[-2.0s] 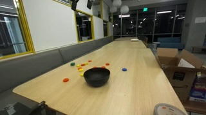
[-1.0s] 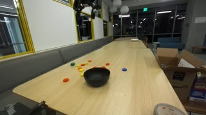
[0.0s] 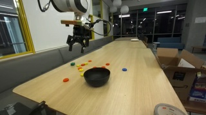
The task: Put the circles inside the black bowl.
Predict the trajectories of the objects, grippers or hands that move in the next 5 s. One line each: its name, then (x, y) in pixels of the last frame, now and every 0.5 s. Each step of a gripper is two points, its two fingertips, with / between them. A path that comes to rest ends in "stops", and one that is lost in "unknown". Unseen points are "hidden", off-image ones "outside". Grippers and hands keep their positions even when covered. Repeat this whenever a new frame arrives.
black bowl: (97, 77) (97, 77) (97, 77) (98, 76) (98, 76) (99, 77) (100, 78) stops
yellow disc: (83, 75) (83, 75) (83, 75) (83, 75) (83, 75) (83, 75) (83, 75) (83, 75) (84, 75) (89, 70) (95, 66)
gripper: (82, 53)/(71, 51) (88, 62)/(78, 59) (92, 69)/(83, 65) (88, 74)/(80, 71) (89, 75)/(81, 72) (89, 75)/(81, 72) (88, 76)/(80, 73) (88, 77)/(81, 75) (87, 76)/(84, 74) (92, 72)/(88, 71) (98, 64)/(95, 63)

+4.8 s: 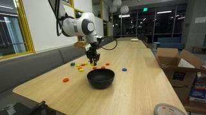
yellow disc: (93, 64) (97, 68) (100, 72) hidden hidden hidden hidden hidden hidden hidden hidden
gripper: (95, 66)/(92, 64) (105, 66)/(102, 65) (104, 71)/(100, 70) (98, 69)/(91, 67) (77, 71)/(68, 69) (71, 77)/(61, 74) (71, 82)/(61, 79) (71, 82)/(61, 80) (71, 82)/(62, 81) (73, 81)/(63, 80) (73, 81)/(64, 79)

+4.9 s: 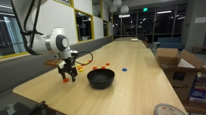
orange disc: (66, 80) (66, 80) (66, 80) (66, 80) (67, 80) (79, 73) (95, 66) (100, 70) hidden hidden hidden
gripper: (74, 81)/(65, 79) (70, 84)/(61, 81) (71, 82)/(61, 80) (70, 82)/(62, 80) (69, 81)/(65, 80) (80, 74)/(76, 73) (99, 65)/(95, 64) (101, 70)/(97, 69) (100, 71)/(94, 69) (95, 65)/(86, 63) (89, 64)/(79, 64)

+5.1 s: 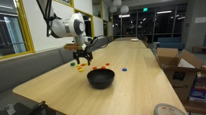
yellow disc: (81, 70) (81, 70) (81, 70) (81, 70) (81, 70) (81, 70) (82, 70) (83, 70) (87, 69) (96, 66) (103, 67)
gripper: (89, 65)/(79, 64) (91, 68)/(81, 68) (88, 69)/(79, 69) (88, 71)/(78, 71) (88, 70)/(78, 70) (87, 70)/(77, 70) (88, 70)/(78, 70) (87, 70)/(82, 70) (90, 69)/(86, 69) (98, 64)/(95, 65) (107, 65)/(103, 66)

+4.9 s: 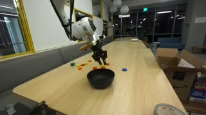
yellow disc: (102, 65) (105, 72) (106, 79) (103, 80) stops
gripper: (106, 65)/(102, 66) (108, 67)/(105, 69) (108, 67)/(101, 69) (101, 61)/(92, 62) (87, 64)/(78, 63) (82, 67)/(72, 67) (82, 69)/(73, 69) (82, 70)/(72, 70) (83, 69)/(74, 69) (84, 68)/(74, 68) (83, 69)/(77, 69)

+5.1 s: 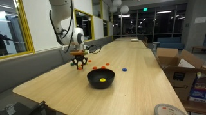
orange disc: (80, 68) (85, 65) (91, 62) (99, 60) (102, 63) (101, 70) (102, 80) stops
gripper: (83, 69)/(78, 69) (85, 68)/(81, 68) (93, 61)/(89, 62) (102, 59)/(98, 60) (106, 63)/(102, 64) (104, 66)/(99, 66) (107, 65)/(96, 65) (104, 61)/(93, 59) (98, 52)/(85, 50) (92, 45)/(76, 41) (94, 40)/(78, 36)

